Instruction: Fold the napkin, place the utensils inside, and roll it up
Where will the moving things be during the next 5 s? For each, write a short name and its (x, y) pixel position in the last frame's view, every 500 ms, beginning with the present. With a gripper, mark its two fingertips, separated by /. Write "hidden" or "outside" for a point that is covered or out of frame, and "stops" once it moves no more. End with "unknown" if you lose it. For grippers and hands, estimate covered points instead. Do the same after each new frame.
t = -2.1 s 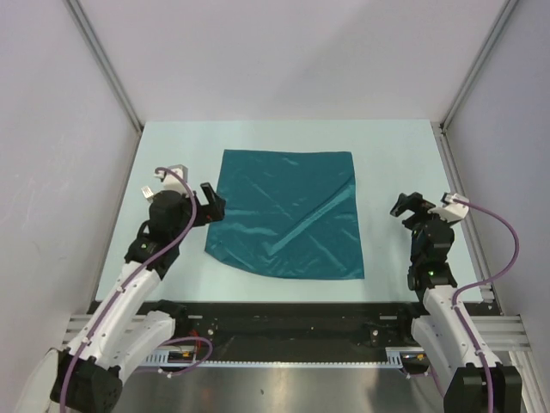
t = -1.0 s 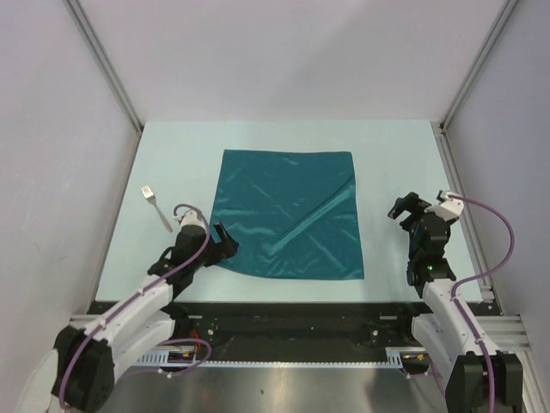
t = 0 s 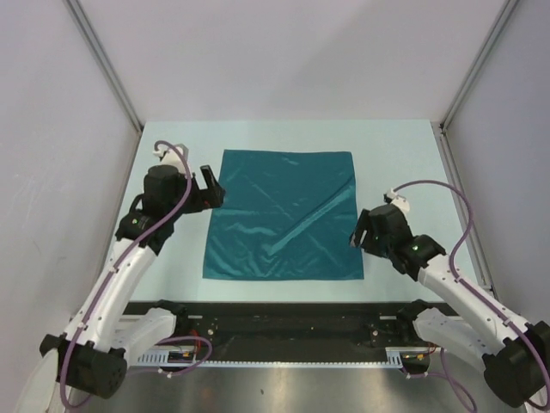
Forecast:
teal cloth napkin: (285, 217) (285, 217) (285, 217) (285, 217) (285, 217) (285, 217) (291, 214) (291, 213) (284, 207) (274, 201) (269, 197)
robot's right gripper: (351, 237)/(372, 244) (357, 273)/(370, 278) (361, 274)/(371, 278) (359, 274)/(368, 278) (361, 274)/(364, 275) (362, 272)/(362, 272) (380, 255)/(380, 255) (377, 239)/(377, 239) (314, 201)/(314, 201) (256, 186)/(256, 186) (238, 171)/(238, 171)

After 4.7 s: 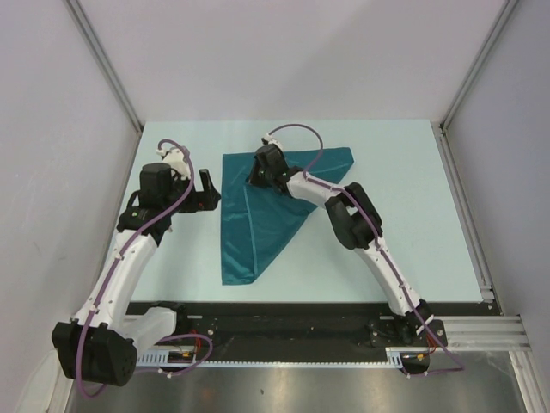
robot's left gripper: (190, 197)/(218, 195) (190, 197)/(218, 195) (192, 198)/(219, 196) (193, 199)/(220, 197) (193, 200)/(221, 198) (193, 200)/(221, 198) (193, 201)/(221, 199) (214, 231)/(239, 227) (215, 244)/(238, 238) stops
robot's right gripper: (248, 180)/(248, 180) (236, 169)/(236, 169) (233, 156)/(233, 156) (233, 157)/(233, 157) (232, 157)/(232, 157) (226, 156)/(233, 159) (269, 136)/(277, 140) (335, 150)/(340, 154) (343, 163)/(347, 167) (345, 155)/(349, 158) (344, 152)/(346, 153)

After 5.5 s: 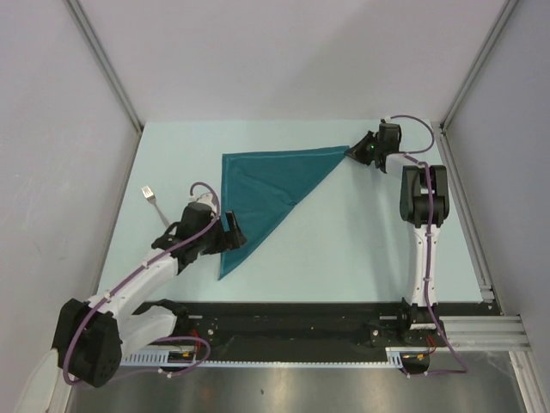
teal cloth napkin: (266, 194) (283, 186) stops
robot's left gripper: (222, 245)/(245, 239) (229, 245)/(253, 240) (235, 164)/(250, 162) (257, 159)/(268, 159) (262, 166)/(273, 164) (260, 163)/(271, 161) (257, 161)/(267, 159) (251, 160)/(261, 157) (245, 160)/(260, 156) (167, 176)/(192, 165) (150, 220)/(168, 208)
robot's right gripper: (348, 153)/(348, 153) (371, 152)/(371, 152) (375, 155)/(382, 162) (374, 174)/(382, 180) (367, 178)/(376, 183) (368, 177)/(377, 183) (367, 178)/(376, 183) (366, 179)/(376, 184) (366, 180)/(376, 185) (365, 176)/(375, 181) (356, 180)/(365, 183)

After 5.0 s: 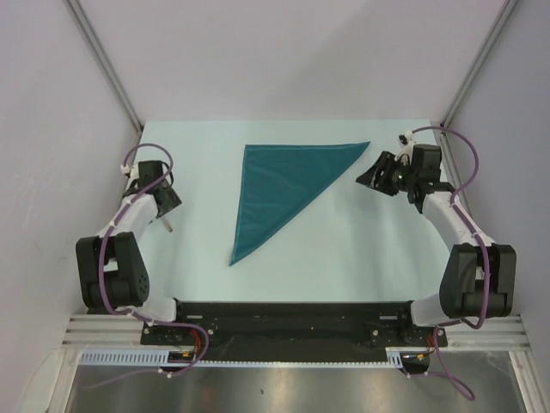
silver fork: (156, 207) (156, 207) (156, 207) (156, 207) (156, 207) (159, 207) (163, 207) (195, 213) (204, 216) (210, 218) (210, 218)
robot's left gripper: (150, 219)/(169, 206) (154, 223)/(166, 211) (152, 221)/(160, 212) (153, 221)/(161, 212) (154, 224)/(163, 215) (158, 222)/(165, 216) (166, 215)/(166, 215) (199, 220)/(199, 220) (212, 221)/(212, 221) (207, 215)/(212, 214) (202, 214)/(210, 212)

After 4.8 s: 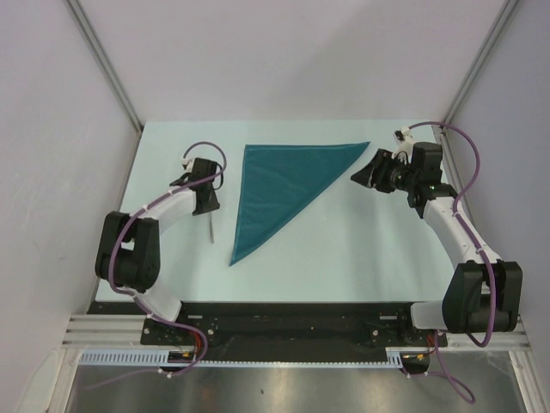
silver fork: (210, 218) (210, 218) (238, 195) (272, 189) (291, 190) (296, 190) (301, 190) stops
robot's left gripper: (201, 210)/(210, 208) (207, 215)/(210, 214) (222, 201)/(222, 201) (278, 187)/(278, 187) (299, 188)/(299, 188) (307, 192)/(307, 192) (300, 183)/(309, 191) (303, 174)/(315, 182) (304, 169)/(316, 177) stops

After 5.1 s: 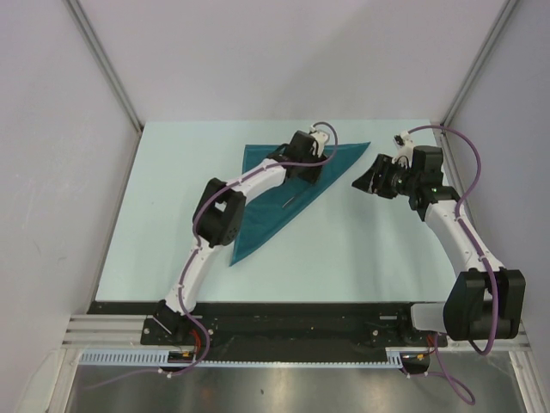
robot's left gripper: (306, 171)/(319, 178) (309, 179)/(322, 185) (314, 182)/(327, 189) (316, 185)/(329, 191) (316, 181)/(323, 184) (321, 176)/(326, 179) (318, 180)/(325, 184) (314, 186)/(321, 188) (315, 184)/(320, 186) (312, 185)/(324, 189) (282, 167)/(308, 174)
robot's right gripper: (354, 183)/(364, 186) (353, 184)/(363, 187) (352, 184)/(362, 187) (350, 187)/(361, 189) (348, 189)/(359, 191) (347, 190)/(358, 192) (347, 191)/(357, 193) (346, 194)/(356, 196) (342, 199)/(352, 201) (341, 200)/(352, 201) (350, 175)/(360, 178)

